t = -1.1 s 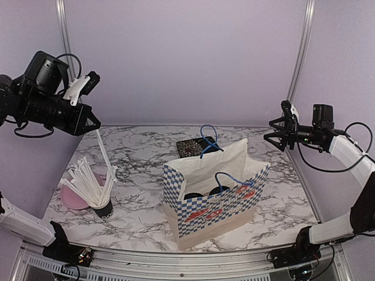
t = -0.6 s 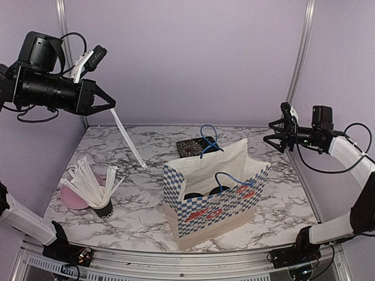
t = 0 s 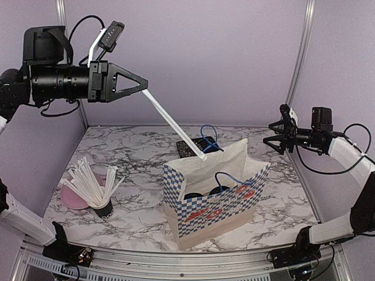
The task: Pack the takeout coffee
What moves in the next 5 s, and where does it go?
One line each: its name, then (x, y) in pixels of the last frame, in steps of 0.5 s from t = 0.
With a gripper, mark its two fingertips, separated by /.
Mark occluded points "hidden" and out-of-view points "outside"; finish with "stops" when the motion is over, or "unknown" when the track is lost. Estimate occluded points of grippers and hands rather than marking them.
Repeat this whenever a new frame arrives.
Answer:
white paper-wrapped straw: (175, 124) (222, 160) (238, 192) hidden hidden hidden hidden hidden hidden hidden hidden
white paper-wrapped straw: (111, 194) (111, 194) (111, 194) (111, 194) (111, 194) (111, 194) (110, 193) (108, 190) (118, 165) (131, 133) (163, 124)
robot's left gripper: (147, 85)/(148, 85) (208, 124)/(208, 124) (231, 141)/(238, 147) (166, 112)/(178, 120) (127, 163)/(139, 172) (122, 173)/(132, 182) (124, 179)/(126, 181) (123, 178)/(123, 178) (123, 164)/(123, 164) (118, 102)/(119, 102) (153, 84)/(153, 84)

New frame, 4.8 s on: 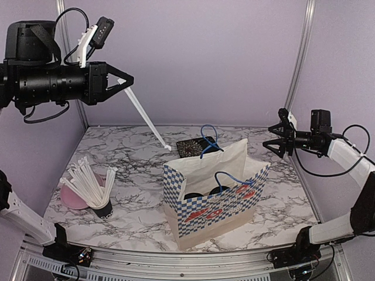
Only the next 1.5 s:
white paper-wrapped straw: (144, 115) (201, 144) hidden hidden
robot's left gripper: (133, 80)/(133, 80) (193, 115)/(193, 115) (227, 133)/(236, 138) (190, 104)/(214, 120)
robot's right gripper: (264, 144)/(269, 130) (263, 145)/(269, 131) (263, 145)/(269, 131) (265, 135)/(272, 122)

